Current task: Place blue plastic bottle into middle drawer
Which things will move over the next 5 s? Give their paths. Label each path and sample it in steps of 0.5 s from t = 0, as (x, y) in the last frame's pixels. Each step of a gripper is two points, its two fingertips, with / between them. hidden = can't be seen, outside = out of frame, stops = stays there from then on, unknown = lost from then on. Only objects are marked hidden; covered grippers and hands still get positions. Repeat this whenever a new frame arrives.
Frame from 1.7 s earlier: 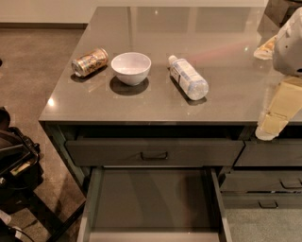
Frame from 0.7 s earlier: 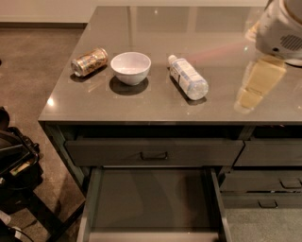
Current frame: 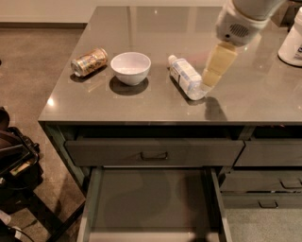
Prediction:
robot gripper with yellow fingers: (203, 90)/(221, 24) (198, 83)/(219, 22) (194, 77)/(218, 20) (181, 76)/(205, 32) (172, 83)/(195, 45) (171, 87)/(193, 52) (169, 92)/(191, 60) (173, 88)/(187, 70) (176, 87)/(186, 72) (182, 87)/(189, 75) (186, 89)/(194, 76)

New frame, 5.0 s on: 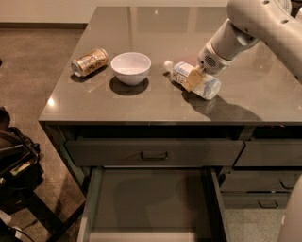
clear plastic bottle with blue label: (193, 80) (198, 84) (204, 88) (210, 93) (216, 96) (224, 105) (226, 126) (224, 142) (222, 155) (209, 181) (194, 198)
robot gripper with yellow fingers: (186, 89)/(194, 76) (190, 92)/(198, 79) (195, 96)/(203, 83) (201, 101)/(209, 87) (205, 104)/(215, 89) (210, 112)/(221, 96) (211, 133)/(218, 118) (210, 147)/(213, 135) (208, 160)/(211, 147) (196, 184)/(199, 173) (183, 199)/(187, 191)

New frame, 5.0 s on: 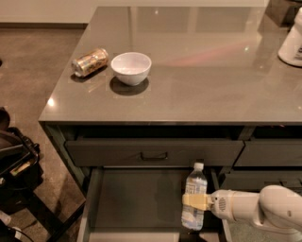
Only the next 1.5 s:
clear plastic bottle with blue label: (194, 198) (187, 206) (181, 211) (182, 211)
robot gripper with yellow fingers: (183, 199)/(187, 191) (177, 207)/(180, 198) (172, 211)/(175, 203) (172, 212)/(175, 204)

